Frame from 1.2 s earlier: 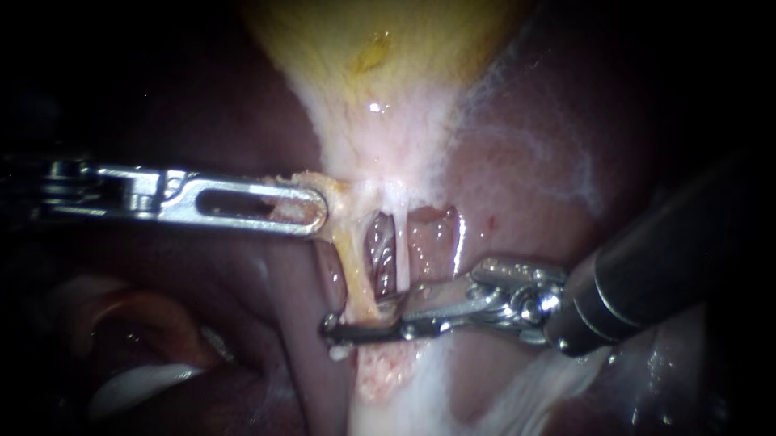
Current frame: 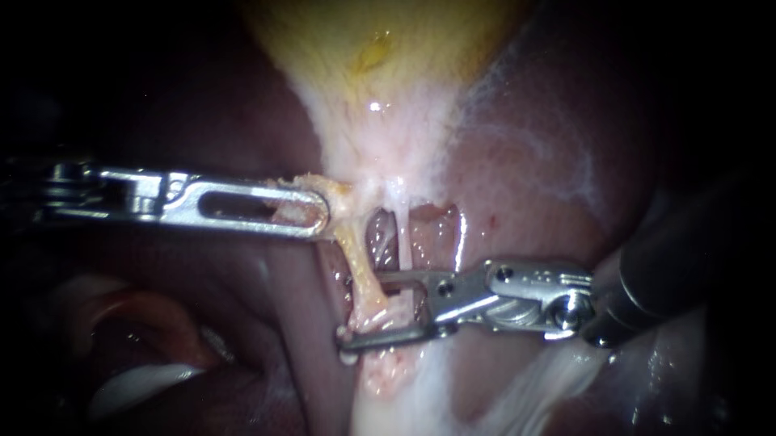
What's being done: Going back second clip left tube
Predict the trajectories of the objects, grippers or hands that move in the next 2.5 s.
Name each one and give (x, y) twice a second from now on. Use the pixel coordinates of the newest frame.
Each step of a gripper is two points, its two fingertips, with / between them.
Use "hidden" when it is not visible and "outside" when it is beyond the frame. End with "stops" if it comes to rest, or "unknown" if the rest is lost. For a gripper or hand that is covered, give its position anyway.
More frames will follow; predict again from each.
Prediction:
left gripper: (329, 218)/(325, 208) (329, 218)/(325, 208) (329, 217)/(325, 208) (332, 218)/(329, 209) (343, 219)/(339, 210) (367, 214)/(363, 205)
right gripper: (352, 287)/(342, 344) (365, 285)/(352, 352) (406, 248)/(399, 320) (448, 221)/(445, 297) (470, 215)/(470, 292) (470, 217)/(473, 294)

